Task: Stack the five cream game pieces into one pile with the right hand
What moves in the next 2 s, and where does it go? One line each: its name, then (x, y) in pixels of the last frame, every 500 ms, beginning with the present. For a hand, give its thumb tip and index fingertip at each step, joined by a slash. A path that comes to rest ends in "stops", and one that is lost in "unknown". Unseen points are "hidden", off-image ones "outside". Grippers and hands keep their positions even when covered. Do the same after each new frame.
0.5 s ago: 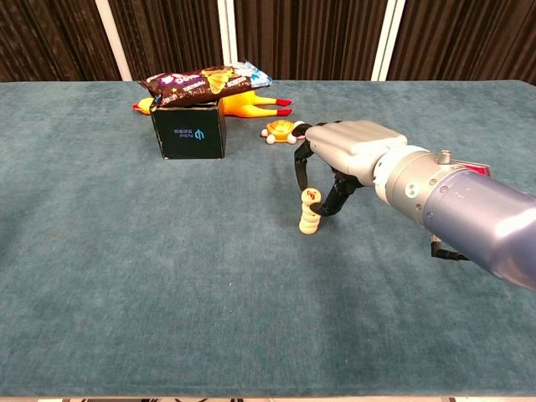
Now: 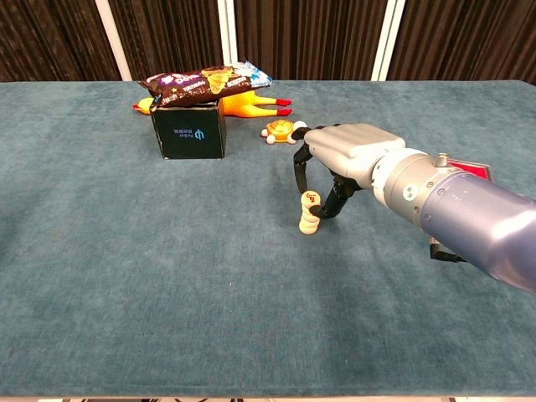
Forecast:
right silver robot hand with black fingers: (312, 210)/(302, 191) (312, 213)/(301, 193) (314, 210)/(303, 191) (380, 183)/(356, 148) outside

